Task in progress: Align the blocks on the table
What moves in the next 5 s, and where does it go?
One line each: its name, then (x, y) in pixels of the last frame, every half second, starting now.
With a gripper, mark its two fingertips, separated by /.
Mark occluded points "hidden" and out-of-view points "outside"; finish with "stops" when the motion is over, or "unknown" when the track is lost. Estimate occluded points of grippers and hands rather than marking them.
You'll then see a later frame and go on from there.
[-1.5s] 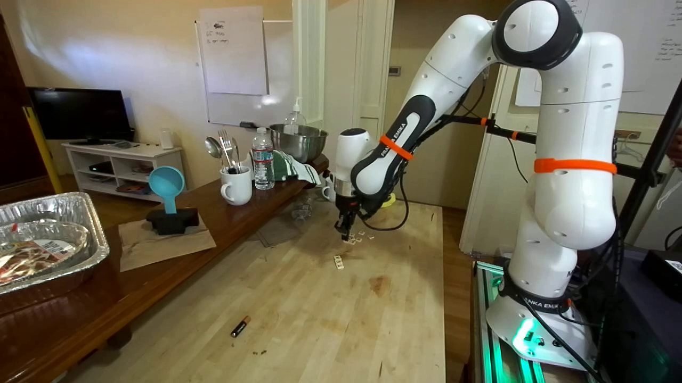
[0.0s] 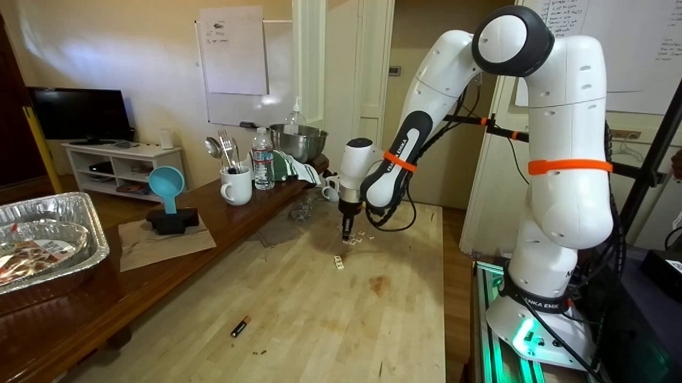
small cream letter tile: (345, 242) (342, 244) (338, 247) (337, 251) (337, 253) stops
gripper: (345, 238)/(345, 238) (342, 240)/(342, 240) (338, 243)/(338, 244) (338, 247)/(338, 247) (337, 249)/(337, 249) stops

